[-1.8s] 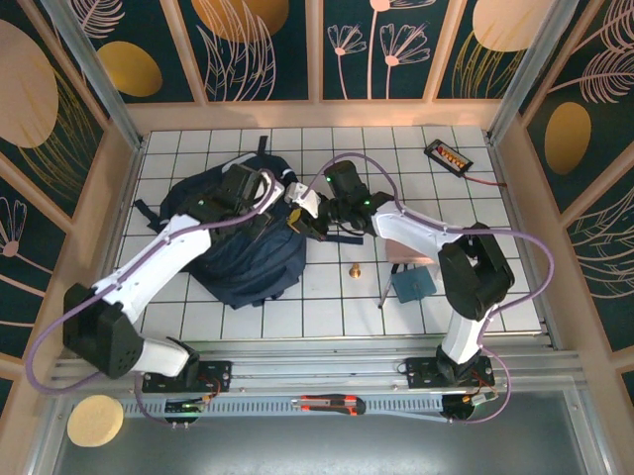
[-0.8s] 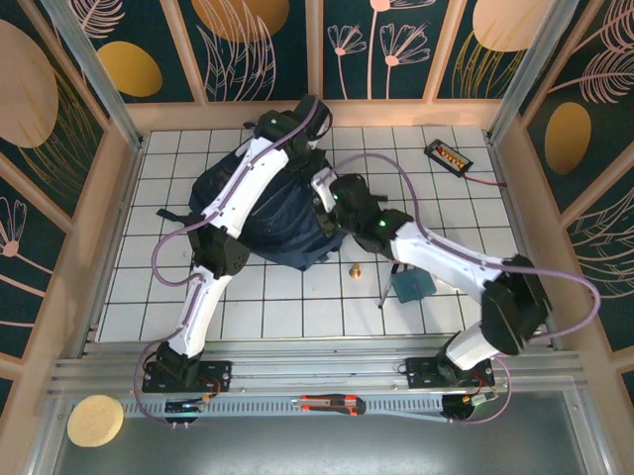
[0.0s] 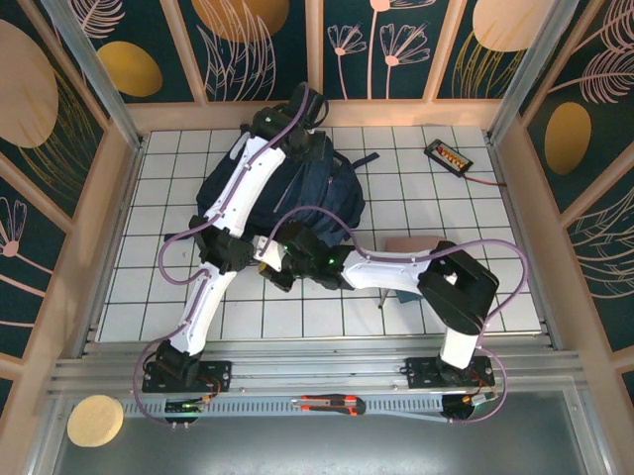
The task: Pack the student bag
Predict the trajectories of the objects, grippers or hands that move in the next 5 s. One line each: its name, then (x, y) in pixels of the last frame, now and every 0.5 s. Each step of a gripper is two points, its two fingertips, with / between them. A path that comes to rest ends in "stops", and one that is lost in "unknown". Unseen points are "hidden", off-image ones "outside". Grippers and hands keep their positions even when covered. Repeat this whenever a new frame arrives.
robot's right gripper: (262, 268)/(262, 268) (319, 204)/(332, 195) (338, 166)/(347, 172) (331, 158)/(339, 164) (328, 188)/(340, 190) (322, 196)/(327, 196) (327, 204)/(327, 204) (309, 224)/(309, 224) (260, 230)/(261, 229) (303, 205)/(315, 202) (323, 160)/(334, 169)

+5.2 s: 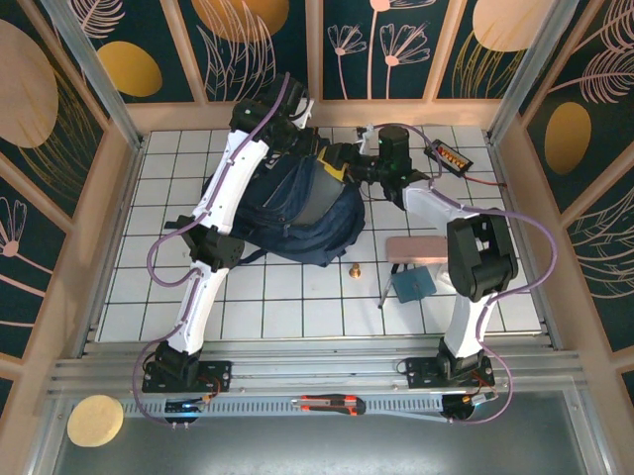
navy blue backpack: (286, 203) (289, 205) (285, 203) (283, 198) (279, 196) (273, 195) stops
pink pencil case: (417, 249) (417, 249) (417, 249) (417, 249) (417, 249) (417, 249) (417, 249) (417, 249) (417, 249) (415, 249) (392, 209)
robot's left gripper: (309, 149)/(310, 149) (276, 140)/(312, 143) (287, 136)/(324, 141) (288, 179)/(321, 191) (275, 176)/(305, 186) (274, 182)/(275, 182) (274, 183)/(275, 183) (276, 185)/(277, 185) (275, 186)/(276, 186) (275, 186)/(276, 186) (280, 183)/(281, 183)
robot's right gripper: (318, 157)/(325, 167) (317, 151)/(324, 166) (316, 158)/(320, 164) (313, 147)/(313, 147) (308, 148)/(308, 149) (315, 143)/(323, 157) (413, 200)/(436, 226) (424, 236)/(439, 268) (418, 236)/(431, 266) (416, 240)/(425, 260) (396, 187)/(407, 209)

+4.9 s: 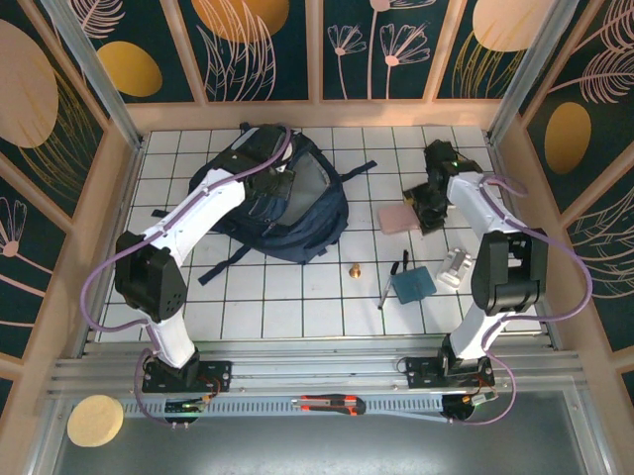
pink pencil case: (408, 216) (330, 183) (311, 179) (310, 182) stops
teal wallet: (413, 284) (413, 284) (413, 284) (413, 284) (413, 284) (413, 285) (417, 283) (389, 236) (344, 210) (298, 191) hidden
black pen: (405, 273) (405, 273) (405, 273) (405, 273) hidden hidden hidden (385, 263) stops
robot's right gripper: (409, 206)/(420, 228) (330, 160)/(344, 179) (296, 162)/(317, 186) (342, 163)/(367, 185) (394, 253)/(428, 268) (386, 286)/(415, 288) (399, 282)/(406, 282) (389, 241)/(390, 241) (335, 167)/(335, 167) (304, 192)/(304, 192) (346, 167)/(353, 173)

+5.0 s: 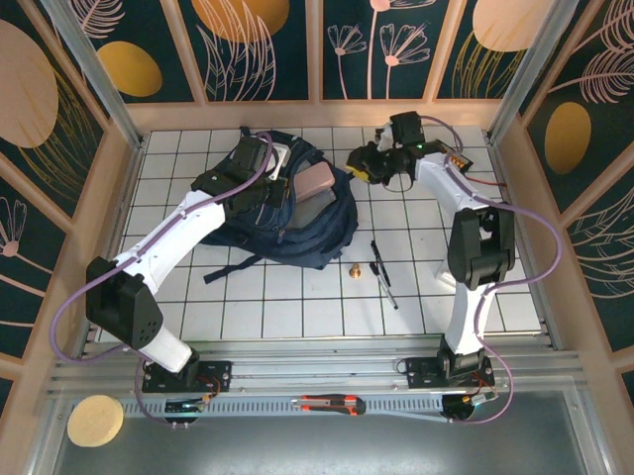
robot's left gripper: (282, 187)/(283, 187) (285, 186)/(286, 187) (281, 176)/(300, 181) (229, 228)/(255, 208) (239, 252)/(246, 223) (244, 232)/(247, 215) (252, 217)/(252, 216) (262, 200)/(262, 199) (261, 192)/(261, 191) stops
robot's right gripper: (345, 167)/(352, 174) (318, 178)/(318, 178) (326, 180)/(337, 187) (323, 208)/(337, 212) (306, 226)/(319, 227) (307, 228)/(316, 229) (299, 231)/(315, 233) (294, 212)/(310, 216) (297, 224)/(315, 224) (305, 225)/(316, 225) (301, 221)/(314, 220)

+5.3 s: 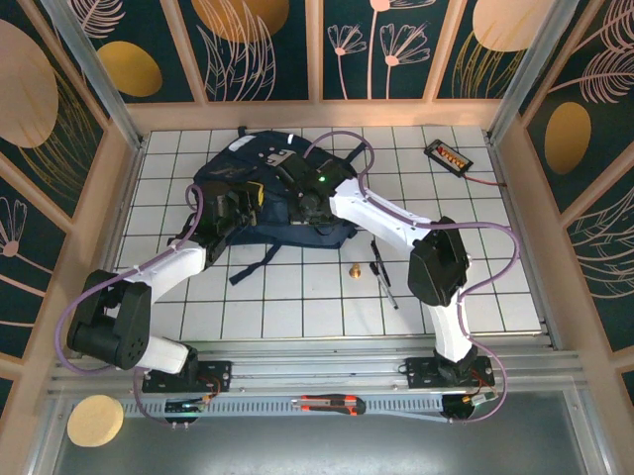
navy blue backpack: (273, 190) (277, 191) (280, 193) (272, 192) (266, 199) (264, 202) (261, 203) (264, 203) (276, 204) stops
robot's left gripper: (261, 188)/(261, 188) (263, 199)/(263, 198) (259, 203)/(259, 202) (229, 214)/(237, 184) (263, 231)/(265, 213) (257, 228)/(258, 226) (250, 221)/(252, 220) (239, 218)/(241, 216) (214, 218)/(234, 195) (252, 236)/(259, 218) (246, 223)/(247, 222)
robot's right gripper: (306, 217)/(307, 217) (326, 226)/(326, 226) (335, 219)/(336, 219) (309, 223)/(310, 223) (279, 234)/(280, 234) (317, 226)/(318, 226) (328, 198)/(328, 198) (322, 215)/(322, 214) (288, 246)/(288, 245) (290, 247)/(290, 246) (314, 234)/(314, 234)

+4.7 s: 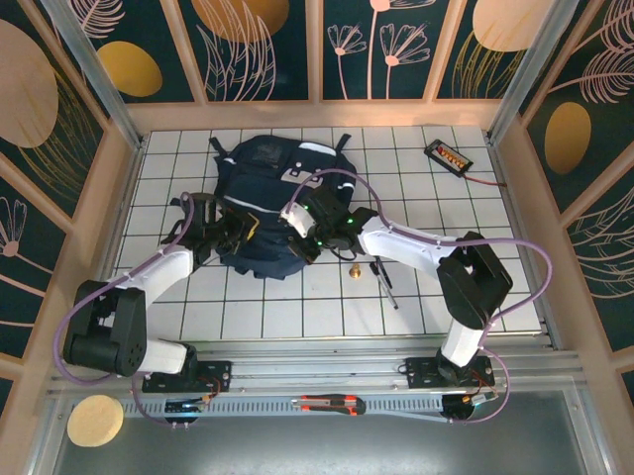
robot's left gripper: (255, 225)/(255, 224) (242, 225)/(243, 224) (239, 226)/(240, 225) (230, 229)/(239, 220) (234, 236)/(240, 228) (236, 244)/(242, 236) (236, 246)/(242, 239) (241, 241)/(241, 241) (250, 241)/(250, 241) (213, 214)/(237, 194) (219, 196)/(242, 194)
robot's right gripper: (294, 246)/(294, 246) (330, 223)/(330, 223) (342, 206)/(342, 205) (318, 221)/(321, 212) (304, 235)/(307, 224) (300, 235)/(303, 224) (297, 241)/(299, 234) (298, 239)/(298, 239) (294, 251)/(294, 251) (303, 240)/(303, 240) (314, 236)/(314, 236)

